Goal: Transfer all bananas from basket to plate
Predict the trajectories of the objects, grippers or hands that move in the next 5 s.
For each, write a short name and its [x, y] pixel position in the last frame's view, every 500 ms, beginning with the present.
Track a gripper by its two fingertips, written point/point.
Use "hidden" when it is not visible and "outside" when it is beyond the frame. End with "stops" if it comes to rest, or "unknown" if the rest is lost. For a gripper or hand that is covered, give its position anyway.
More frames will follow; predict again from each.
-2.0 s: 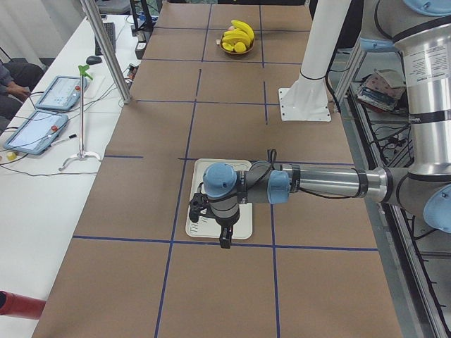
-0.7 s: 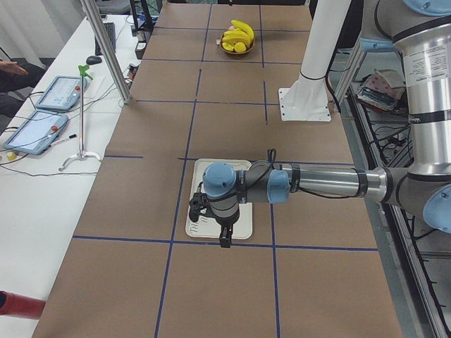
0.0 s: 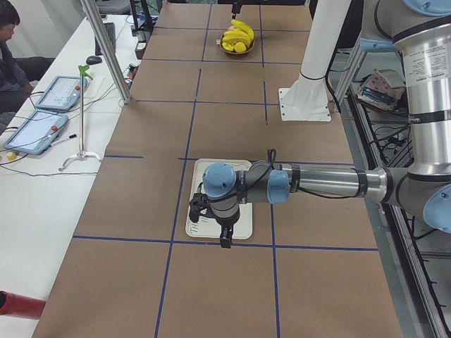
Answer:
bright yellow banana: [245, 27] [245, 28] [246, 28] [246, 28] [248, 25] [249, 23] [245, 27] [240, 37] [239, 55] [239, 68] [239, 72]
robot's left gripper: [229, 243]/[233, 218] [229, 243]/[233, 218] [229, 244]/[233, 219] [229, 244]/[233, 219] [228, 243]/[233, 218] [217, 233]/[223, 209] [197, 217]/[208, 195] [193, 188]/[205, 170] [196, 153]/[206, 136] [209, 119]/[217, 102] [226, 95]/[236, 79]
robot's right gripper: [233, 17]/[237, 12] [234, 24]/[238, 18] [237, 26]/[240, 21] [237, 26]/[239, 23] [240, 23]/[241, 21] [242, 20]/[243, 18] [235, 24]/[235, 23] [229, 34]/[230, 34] [228, 52]/[230, 52] [228, 67]/[229, 66] [225, 73]/[227, 72]

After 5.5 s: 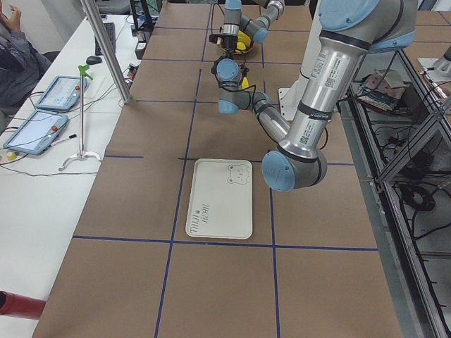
bright yellow banana: [239, 75] [239, 82] [239, 85] [238, 85] [238, 85] [238, 85] [230, 99] [217, 118] [206, 140] [204, 171] [201, 202]
robot's left gripper: [234, 90]/[245, 76] [240, 89]/[251, 76] [244, 88]/[254, 77] [247, 86]/[252, 80] [247, 87]/[252, 81] [247, 87]/[251, 81] [242, 93]/[246, 87] [230, 118]/[233, 112] [216, 143]/[219, 136] [208, 181]/[210, 173] [212, 213]/[213, 205]
robot's right gripper: [225, 75]/[227, 74] [227, 76]/[229, 76] [228, 76]/[230, 76] [229, 76]/[230, 76] [228, 76]/[230, 76] [227, 73]/[231, 74] [225, 72]/[229, 72] [220, 70]/[225, 69] [222, 64]/[227, 59] [225, 58]/[229, 52] [226, 58]/[229, 52]

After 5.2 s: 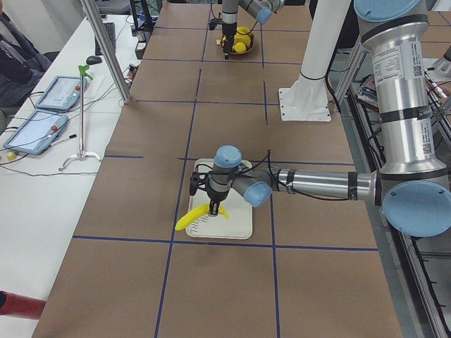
bright yellow banana: [200, 213] [204, 213] [208, 214] [212, 215] stops
robot's left gripper: [211, 215]/[212, 207] [214, 216]/[215, 208] [220, 215]/[221, 207] [221, 216]/[223, 205] [222, 204]/[226, 186] [222, 199]/[226, 181] stops
robot's right gripper: [226, 58]/[229, 52] [226, 58]/[229, 52] [226, 59]/[229, 52] [226, 59]/[229, 52] [232, 53]/[233, 46] [239, 45]/[239, 38] [240, 39]/[237, 32] [237, 38]/[233, 31] [236, 40]/[232, 33] [235, 42]/[232, 36] [235, 41]/[233, 37]

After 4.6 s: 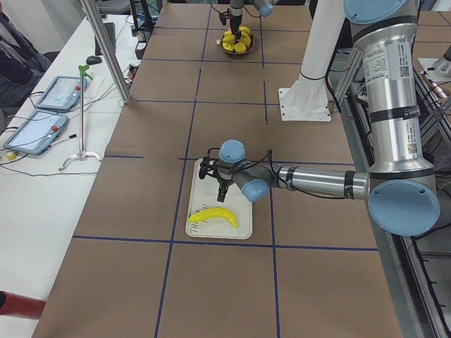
darker yellow banana: [236, 39] [235, 40] [233, 41] [232, 41] [233, 52] [234, 64] [235, 75] [235, 77] [235, 78] stops
robot's left gripper: [221, 198]/[226, 180] [221, 198]/[226, 180] [221, 196]/[225, 178] [217, 179]/[220, 161] [216, 153]/[219, 134] [225, 111]/[230, 94] [238, 95]/[244, 78] [246, 90]/[254, 75] [247, 91]/[255, 77] [248, 91]/[256, 79] [250, 89]/[255, 82]
robot's right gripper: [235, 42]/[232, 37] [234, 40]/[232, 36] [234, 36]/[232, 34] [229, 41]/[228, 39] [228, 54]/[228, 53] [229, 65]/[229, 65] [229, 74]/[230, 75] [231, 80]/[232, 80] stops

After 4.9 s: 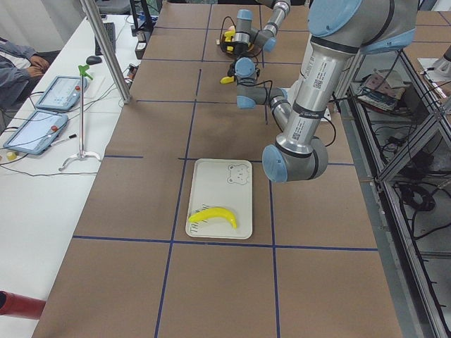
darker yellow banana: [236, 80] [237, 85] [237, 89] [237, 89] [227, 97] [216, 105] [210, 131] [205, 158] [202, 177] [201, 185] [205, 191]
robot's left gripper: [250, 90]/[255, 81] [250, 89]/[255, 82] [251, 89]/[255, 83] [251, 89]/[254, 82] [245, 92]/[248, 85] [230, 103]/[233, 97] [218, 124]/[221, 117] [219, 156]/[220, 149] [216, 171]/[215, 164] [214, 181]/[215, 173] [217, 189]/[219, 182]
robot's right gripper: [234, 80]/[235, 81] [234, 80]/[235, 81] [232, 76]/[234, 79] [229, 75]/[232, 77] [226, 74]/[229, 75] [224, 71]/[229, 69] [228, 68]/[232, 63] [232, 65]/[235, 59] stops

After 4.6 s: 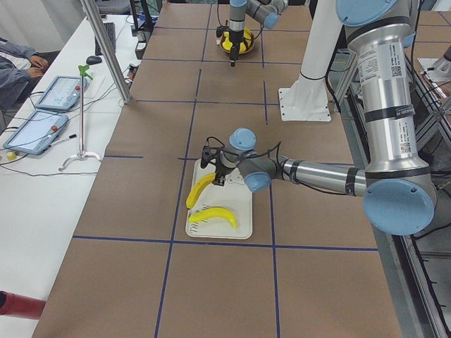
darker yellow banana: [201, 187] [206, 192] [211, 196] [213, 197] stops
robot's left gripper: [215, 183]/[216, 176] [219, 190]/[221, 182] [224, 197]/[226, 189] [227, 197]/[233, 180] [222, 175]/[226, 158] [221, 159]/[225, 142] [222, 152]/[226, 136] stops
robot's right gripper: [232, 65]/[235, 59] [232, 65]/[235, 59] [232, 65]/[235, 59] [232, 63]/[235, 57] [236, 55]/[237, 49] [244, 39]/[243, 32] [248, 31]/[246, 24] [243, 33]/[242, 27] [244, 34]/[243, 28] [244, 36]/[244, 30] [244, 38]/[244, 32]

